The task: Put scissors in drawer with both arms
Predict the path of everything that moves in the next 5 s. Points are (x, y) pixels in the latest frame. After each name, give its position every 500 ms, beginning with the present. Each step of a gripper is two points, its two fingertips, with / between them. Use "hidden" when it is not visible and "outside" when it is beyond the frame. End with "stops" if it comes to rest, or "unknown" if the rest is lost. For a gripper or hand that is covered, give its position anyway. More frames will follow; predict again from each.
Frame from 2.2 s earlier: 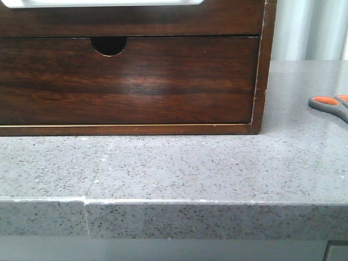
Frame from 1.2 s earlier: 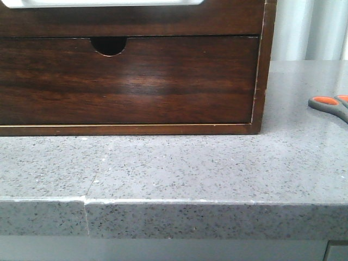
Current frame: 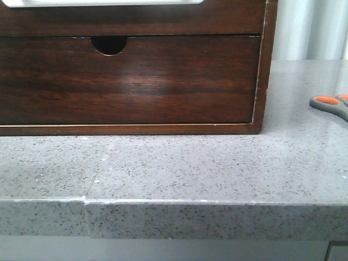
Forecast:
wooden drawer with white handle: (120, 11) (120, 11) (120, 11) (120, 11) (121, 10) (120, 9) (125, 11) (129, 13) (147, 24) stops
dark wooden cabinet: (125, 63) (125, 63) (125, 63) (125, 63) (125, 63) (121, 63) (121, 65) (123, 65) (136, 66) stops
left gripper: outside outside outside (53, 14)/(45, 9) (48, 3)/(39, 1) outside outside outside outside outside outside

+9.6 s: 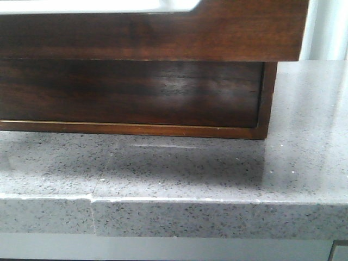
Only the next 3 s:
wooden drawer with white handle: (139, 26) (140, 26) (156, 25) (169, 24) (167, 24) (160, 24) (142, 25)
dark wooden cabinet: (129, 66) (129, 66) (143, 66) (156, 66) (153, 66) (147, 66) (131, 66)

